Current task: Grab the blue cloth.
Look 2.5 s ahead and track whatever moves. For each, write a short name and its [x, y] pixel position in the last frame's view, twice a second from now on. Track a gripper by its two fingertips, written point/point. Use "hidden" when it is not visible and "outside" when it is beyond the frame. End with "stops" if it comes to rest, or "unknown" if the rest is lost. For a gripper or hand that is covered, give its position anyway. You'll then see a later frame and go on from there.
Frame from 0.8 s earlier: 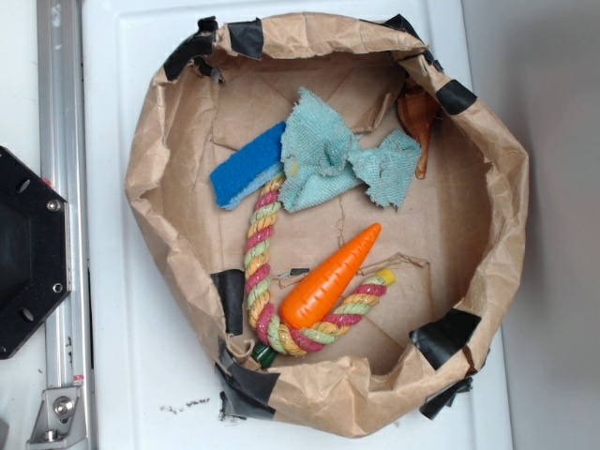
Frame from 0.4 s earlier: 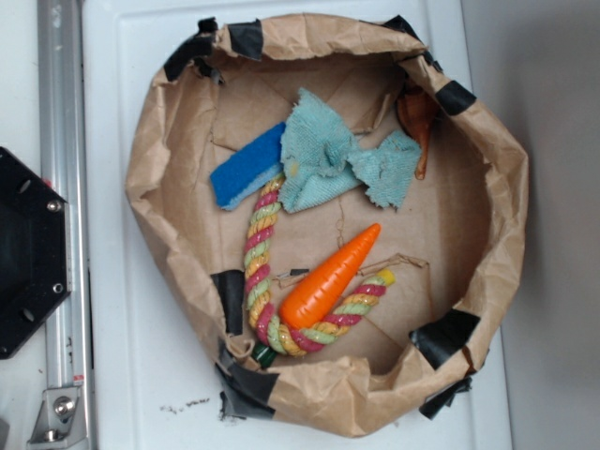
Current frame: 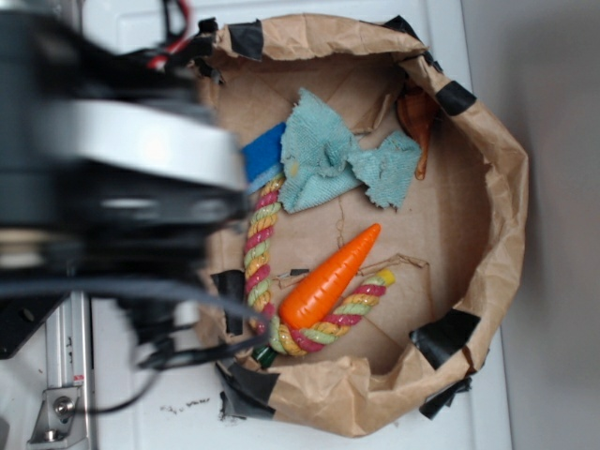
robot's right gripper: [140, 148]/[161, 278] [285, 115]/[304, 219] [341, 77]/[346, 170] [345, 92]/[333, 173] [331, 129]/[327, 168] [331, 141]/[329, 163]

